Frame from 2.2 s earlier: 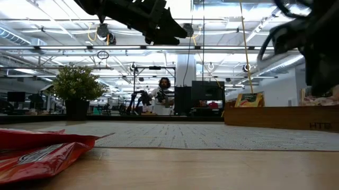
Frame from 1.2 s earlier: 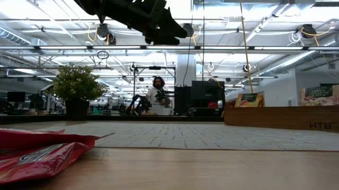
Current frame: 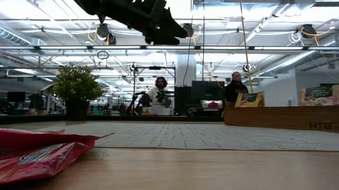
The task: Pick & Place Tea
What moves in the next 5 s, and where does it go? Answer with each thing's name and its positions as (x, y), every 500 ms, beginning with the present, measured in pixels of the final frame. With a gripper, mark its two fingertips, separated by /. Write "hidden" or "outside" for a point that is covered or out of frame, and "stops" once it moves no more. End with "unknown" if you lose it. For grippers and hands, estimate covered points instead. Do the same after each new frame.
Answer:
beige vanilla cinnamon tea packet: hidden (306, 45) (302, 91) (310, 93) (310, 96) (310, 98) (311, 101) (316, 101) hidden (319, 96) (320, 96)
robot's right gripper: outside (318, 48)/(318, 48) (319, 89)/(319, 89) (328, 92)/(328, 92) (328, 94)/(329, 88) (323, 77)/(324, 70) (313, 90)/(313, 89) (324, 116)/(324, 116) (322, 107)/(322, 107) (322, 99)/(322, 99) (289, 42)/(289, 42)

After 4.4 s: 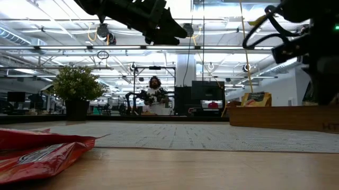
robot's left gripper: (181, 43)/(188, 36) (181, 43)/(188, 36) (181, 43)/(188, 36) (181, 43)/(188, 36) (181, 43)/(188, 36) (181, 43)/(189, 34) (180, 40)/(189, 32) (117, 78)/(123, 77) outside outside outside
robot's right gripper: (324, 101)/(324, 101) (305, 67)/(305, 67) outside outside outside (324, 2)/(324, 2) (324, 24)/(324, 24) stops

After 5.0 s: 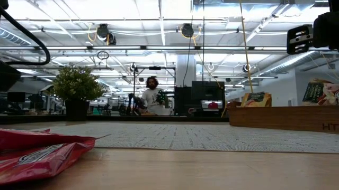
red tea packet: hidden hidden (1, 87) (129, 42) (217, 53) (257, 64) (275, 60) (278, 64) (271, 75) (277, 74) (276, 76)
robot's left gripper: outside outside outside (143, 52)/(144, 51) (225, 68)/(226, 68) (273, 76)/(274, 76) (276, 77)/(277, 77) (288, 73)/(289, 73) (271, 86)/(273, 87) (277, 86)/(278, 86) (278, 89)/(279, 90)
robot's right gripper: (324, 23)/(324, 23) (324, 22)/(324, 22) (324, 22)/(324, 22) (324, 22)/(324, 22) (324, 20)/(324, 20) (324, 20)/(324, 20) (324, 20)/(324, 20) (323, 3)/(323, 3) outside outside (254, 40)/(247, 39)

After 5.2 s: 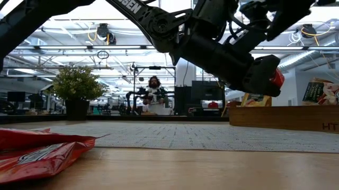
red tea packet: (275, 78) (277, 78) (280, 77) (284, 78) (288, 88) (288, 99) (284, 106) (283, 112) stops
robot's left gripper: (277, 91)/(278, 91) (277, 92)/(278, 92) (278, 92)/(279, 92) (274, 94)/(279, 94) (273, 94)/(278, 94) (273, 95)/(278, 95) (273, 95)/(278, 95) (273, 95)/(278, 95) (253, 110)/(257, 111) stops
robot's right gripper: (262, 39)/(249, 41) (282, 65)/(268, 66) (280, 72)/(279, 72) (287, 68)/(287, 68) (288, 81)/(288, 81) (284, 93)/(284, 93) (288, 93)/(282, 92) (263, 66)/(258, 61) (285, 90)/(283, 88) (284, 99)/(283, 99) (286, 106)/(285, 106)

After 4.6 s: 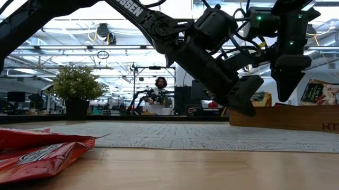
red tea packet: (283, 112) (283, 112) (283, 112) (283, 112) (283, 112) (281, 112) (281, 103) (281, 91) (276, 87) (280, 87) (287, 88)
robot's right gripper: (283, 100)/(283, 99) (285, 106)/(284, 107) (284, 105)/(284, 105) (284, 90)/(284, 90) (282, 102)/(282, 104) (280, 103)/(280, 103) (277, 98)/(277, 98) (277, 75)/(277, 75) (272, 73)/(272, 73) (280, 73)/(280, 73) (287, 75)/(287, 75)

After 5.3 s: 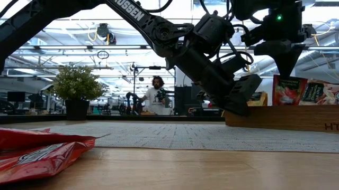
red tea packet: (289, 91) (289, 93) (292, 96) (287, 104) (284, 101) hidden hidden hidden hidden hidden (283, 115)
gray woven placemat: (186, 137) (186, 137) (186, 137) (186, 137) (186, 137) (185, 138) (184, 141) stops
robot's left gripper: (246, 112)/(250, 112) (245, 113)/(250, 113) (237, 123)/(241, 124) (236, 128)/(240, 129) (236, 129)/(240, 131) (235, 130)/(239, 132) (230, 100)/(233, 101) (225, 67)/(227, 67) (195, 47)/(196, 45) (190, 50)/(192, 48) (190, 51)/(192, 49)
robot's right gripper: (287, 77)/(287, 77) (285, 80)/(285, 80) (293, 82)/(293, 82) (288, 91)/(288, 91) (283, 87)/(283, 87) (278, 86)/(281, 81) (276, 75)/(278, 75) (284, 100)/(284, 100) (286, 114)/(286, 114) (291, 122)/(291, 122) (283, 106)/(283, 106)

